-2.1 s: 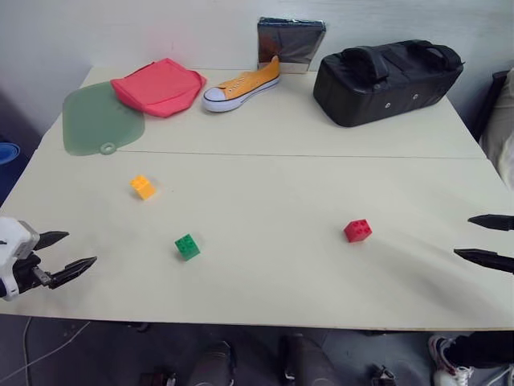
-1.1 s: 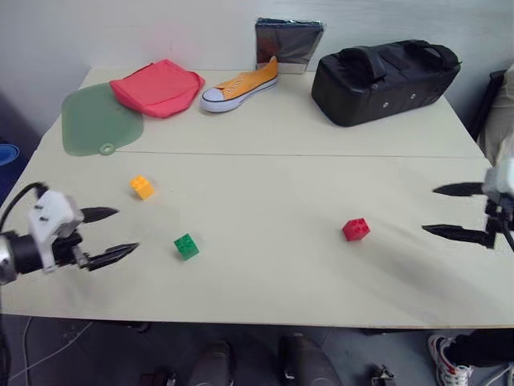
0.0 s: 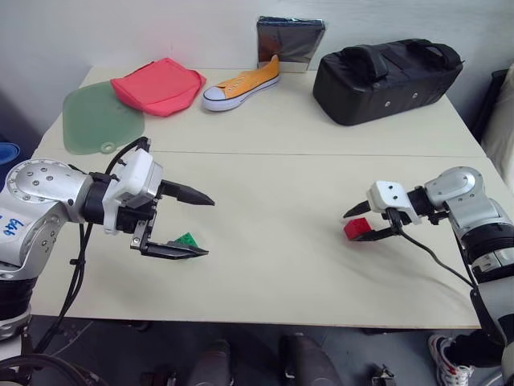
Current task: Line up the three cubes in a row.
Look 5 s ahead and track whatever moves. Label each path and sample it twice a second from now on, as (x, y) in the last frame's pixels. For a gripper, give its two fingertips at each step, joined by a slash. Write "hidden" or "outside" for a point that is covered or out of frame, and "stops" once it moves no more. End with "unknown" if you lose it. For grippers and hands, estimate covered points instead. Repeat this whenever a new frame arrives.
red toy brick: (357, 231) (344, 259) (336, 278) stops
green toy brick: (187, 247) (189, 246) (190, 245) (190, 245) (191, 245) (193, 243) (190, 245) (191, 246) (209, 252) (236, 265) (264, 277)
left gripper: (215, 203)/(209, 253) (224, 218)/(214, 267) (225, 229)/(215, 278) (218, 232)/(213, 280) (192, 240)/(195, 283) (126, 252)/(145, 284) (184, 226)/(195, 256) (198, 236)/(204, 255) (222, 246)/(225, 263) (248, 259)/(250, 277) (275, 272)/(275, 291)
right gripper: (343, 217)/(353, 240) (330, 249)/(338, 270) (326, 260)/(334, 287) (332, 246)/(341, 283) (338, 230)/(349, 277) (344, 216)/(355, 265) (333, 222)/(342, 271) (329, 220)/(336, 269) (329, 228)/(337, 278) (332, 241)/(340, 292) (335, 254)/(342, 306)

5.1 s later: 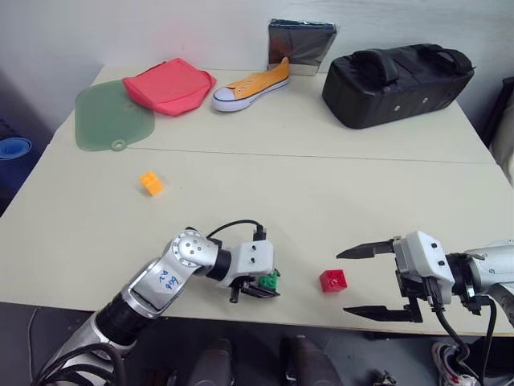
yellow toy brick: (151, 183) (150, 184) (149, 185) (154, 184) (151, 181) (149, 180) (154, 181) (158, 181) (184, 218) (216, 274) (224, 269)
left gripper: (280, 275)/(280, 294) (249, 270)/(251, 296) (206, 264)/(212, 299) (142, 239)/(158, 270) (122, 191)/(145, 213) (146, 169)/(167, 188) (150, 173)/(167, 189) (154, 177)/(165, 188) (182, 211)/(189, 229) (217, 263)/(216, 285) (220, 259)/(217, 283)
right gripper: (336, 257)/(343, 309) (335, 245)/(342, 296) (333, 230)/(340, 280) (327, 213)/(334, 262) (323, 208)/(328, 257) (324, 210)/(326, 257) (325, 209)/(326, 257) (326, 211)/(327, 260) (329, 228)/(335, 278) (332, 246)/(343, 298) (339, 251)/(349, 303)

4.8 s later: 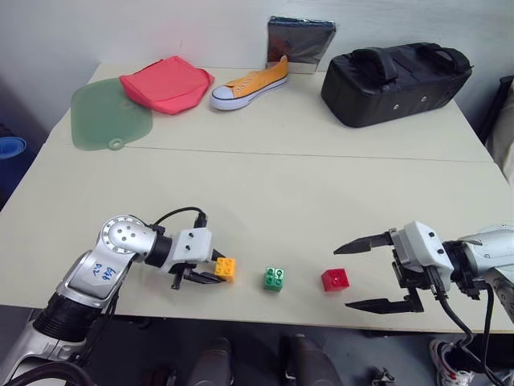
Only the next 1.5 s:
left gripper: (227, 260)/(226, 281) (208, 257)/(203, 286) (189, 254)/(181, 292) (168, 246)/(159, 289)
right gripper: (333, 253)/(345, 304) (346, 250)/(355, 300) (359, 247)/(366, 297) (380, 252)/(385, 301)

